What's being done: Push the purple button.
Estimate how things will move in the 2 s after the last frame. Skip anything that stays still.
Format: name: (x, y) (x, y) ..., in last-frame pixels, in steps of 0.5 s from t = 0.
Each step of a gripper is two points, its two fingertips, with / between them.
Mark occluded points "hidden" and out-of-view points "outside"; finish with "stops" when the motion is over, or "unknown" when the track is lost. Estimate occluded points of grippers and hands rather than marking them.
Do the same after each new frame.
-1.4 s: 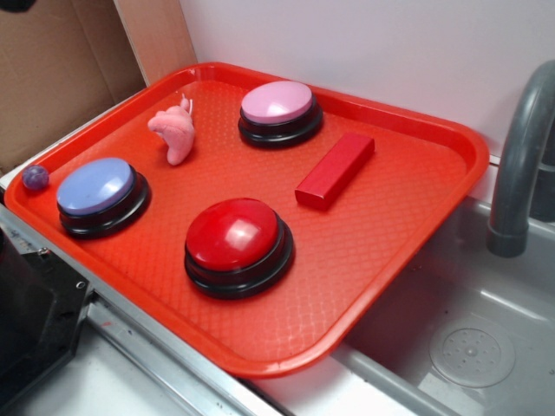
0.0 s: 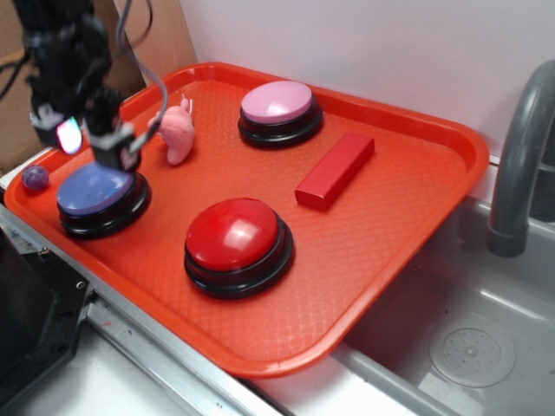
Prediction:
robot's right gripper: (81, 168)/(126, 187) (95, 172)/(137, 194) (99, 171)/(138, 195) (36, 111)/(83, 136) (17, 90)/(66, 114)

